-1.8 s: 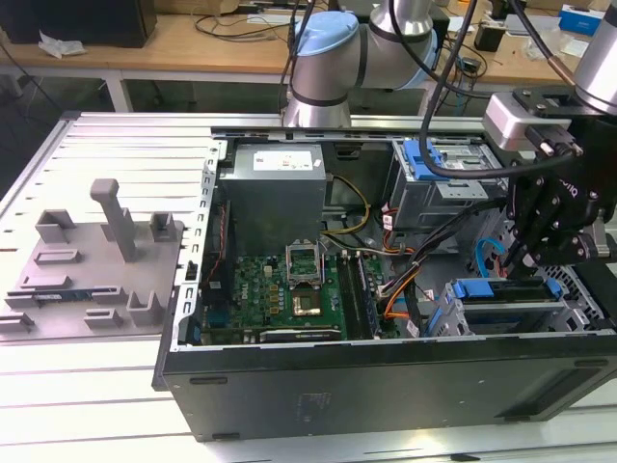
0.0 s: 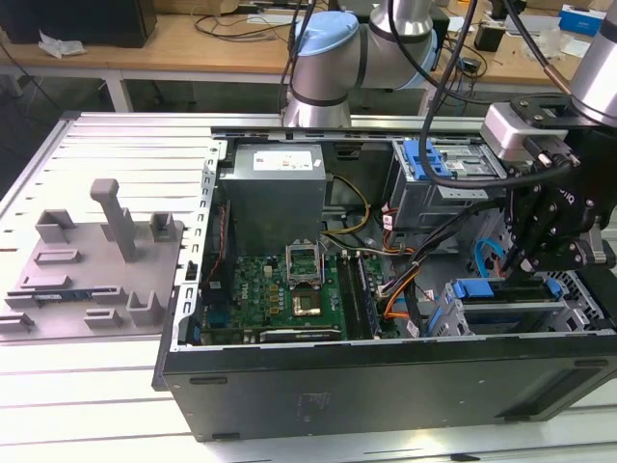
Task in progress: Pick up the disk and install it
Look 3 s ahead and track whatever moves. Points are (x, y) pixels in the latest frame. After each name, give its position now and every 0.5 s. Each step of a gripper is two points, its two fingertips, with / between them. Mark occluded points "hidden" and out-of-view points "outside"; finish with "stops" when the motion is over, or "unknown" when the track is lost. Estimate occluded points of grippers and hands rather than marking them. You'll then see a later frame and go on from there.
gripper: (512, 273)/(515, 278) (511, 275)/(514, 280) (510, 277)/(513, 282) (509, 278)/(512, 284) (510, 270)/(516, 280) (516, 257)/(523, 267) (526, 245)/(530, 251)

